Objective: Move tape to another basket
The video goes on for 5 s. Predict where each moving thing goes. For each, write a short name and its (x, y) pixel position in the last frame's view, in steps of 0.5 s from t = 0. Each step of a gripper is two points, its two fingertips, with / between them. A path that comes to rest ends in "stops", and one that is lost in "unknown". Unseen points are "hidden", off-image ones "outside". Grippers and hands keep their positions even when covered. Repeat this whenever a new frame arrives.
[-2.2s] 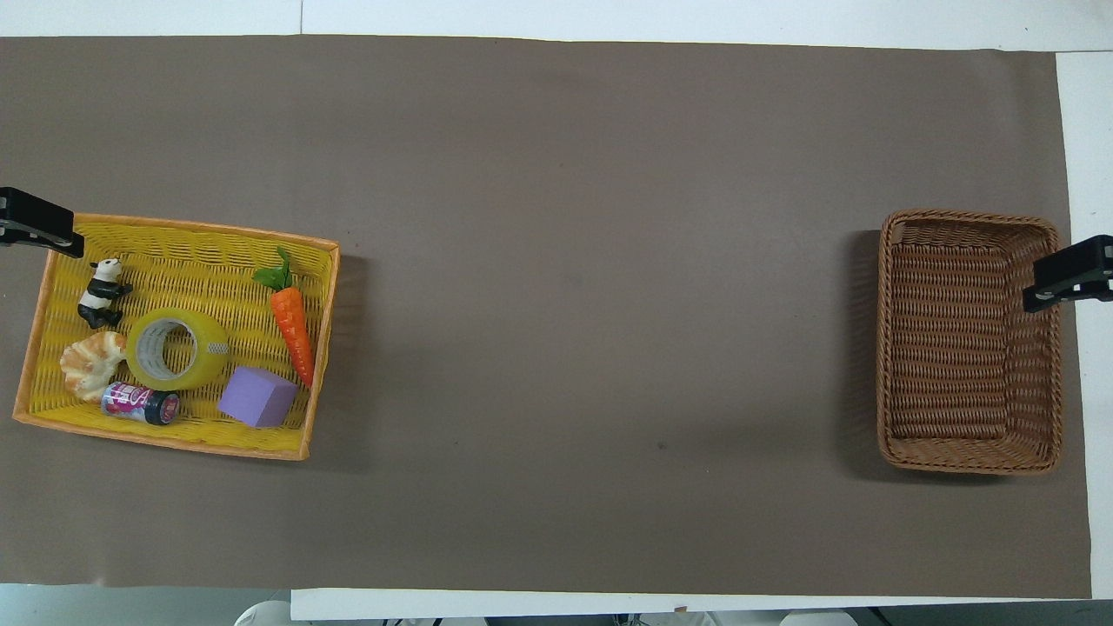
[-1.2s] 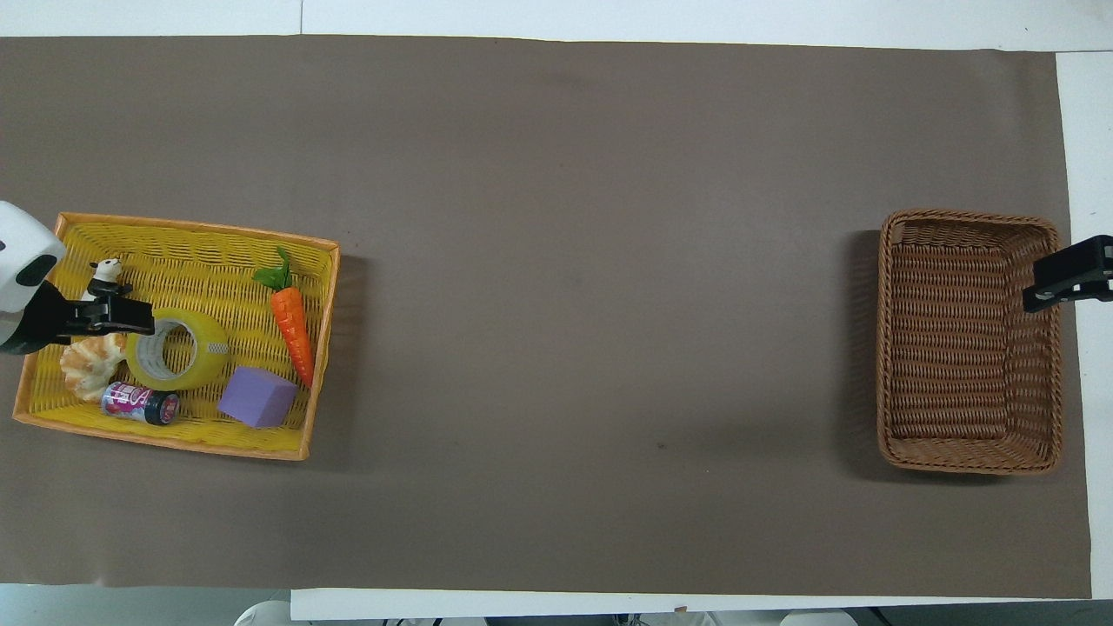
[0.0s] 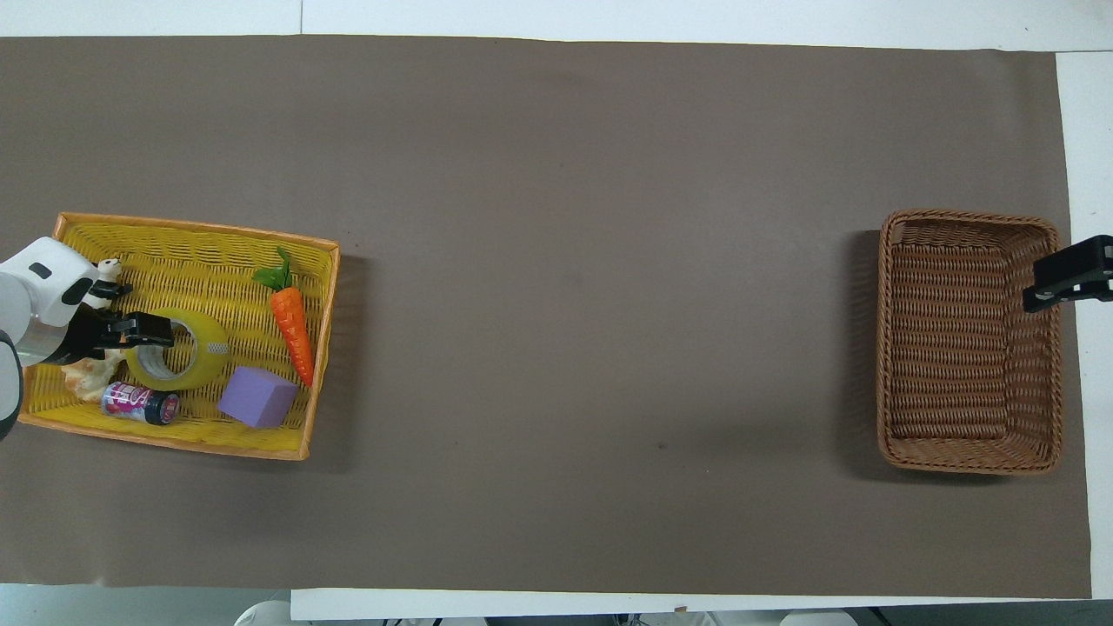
yellow tape roll: (177, 349) (177, 349) (177, 349) (177, 349) (177, 349) (178, 349) (181, 351) (182, 350) (191, 324) (286, 303) (407, 318)
robot's left gripper: (164, 338)/(99, 351) (165, 346)/(119, 356) (166, 347)/(121, 356) (164, 350)/(120, 358) (171, 355)/(127, 363) (168, 356)/(125, 365) (173, 359)/(131, 367) (162, 361)/(147, 364) (142, 338)/(126, 341) (269, 311)/(252, 317) (387, 337)/(371, 345)

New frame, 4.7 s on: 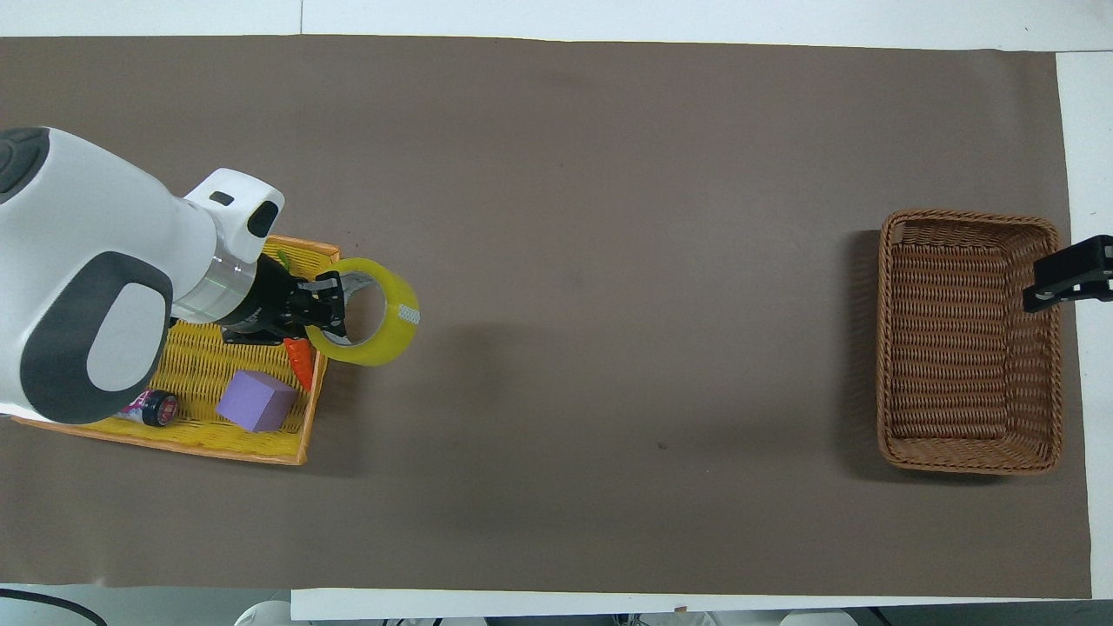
yellow tape roll: (362, 311) (438, 321) (448, 307) (468, 318) (476, 317) (476, 317) (476, 317) (476, 316) (475, 313) (483, 313) (501, 305)
robot's left gripper: (339, 327)/(323, 333) (416, 341)/(400, 349) (424, 327)/(408, 336) (442, 336)/(426, 344) (450, 334)/(434, 343) (450, 334)/(434, 343) (450, 334)/(434, 342) (450, 333)/(435, 342) (450, 331)/(434, 340) (459, 332)/(444, 341) (468, 308)/(419, 341)
robot's right gripper: outside/(1031, 300) outside/(1028, 303) (985, 285)/(924, 280) (761, 246)/(729, 231) (582, 261)/(539, 243) (543, 282)/(495, 262) (536, 306)/(488, 289) (540, 314)/(496, 303) (540, 314)/(500, 304) (539, 319)/(511, 312) (552, 312)/(525, 305)

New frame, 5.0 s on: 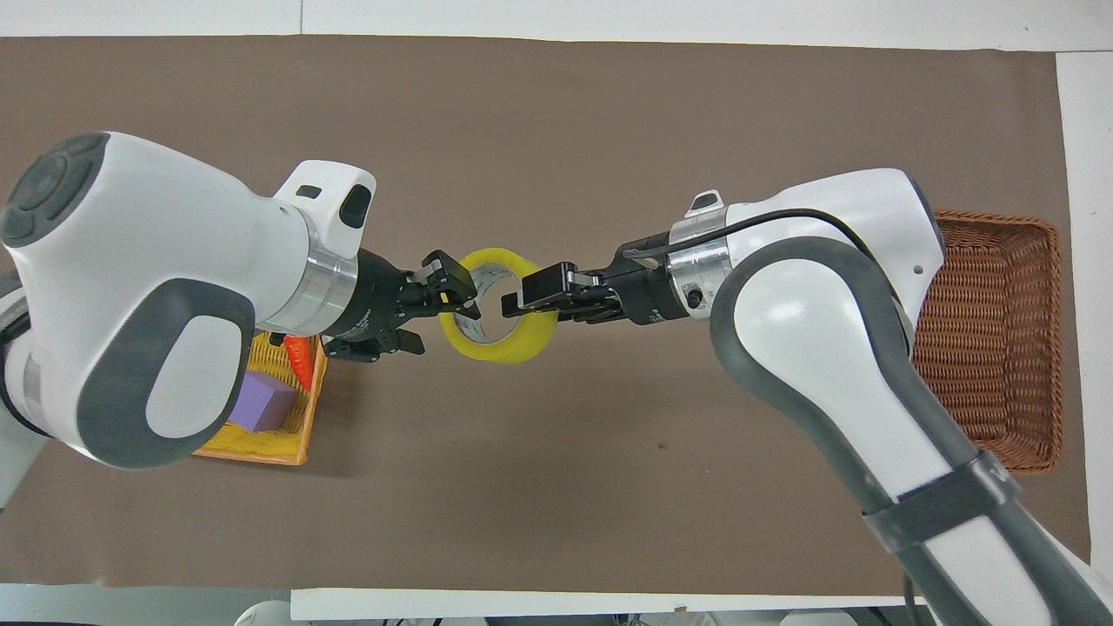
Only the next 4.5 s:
yellow tape roll: (497, 306) (650, 278) (863, 291) (959, 330) (965, 357) (962, 359) (962, 351) stops
robot's left gripper: (468, 310)/(420, 341) (337, 259)/(262, 305) (158, 263)/(74, 282) (101, 267)/(18, 284) (109, 268)/(25, 283) (123, 278)/(32, 284) (114, 287)/(22, 293) (89, 287)/outside stops
robot's right gripper: (552, 312)/(525, 305) (648, 292)/(627, 285) (904, 285)/(895, 280) (1008, 353)/(1005, 354) (986, 356)/(980, 358) (989, 357)/(980, 362) (1047, 307)/(1016, 330) (1084, 281)/(1020, 297) outside/(1057, 283) outside/(1039, 264)

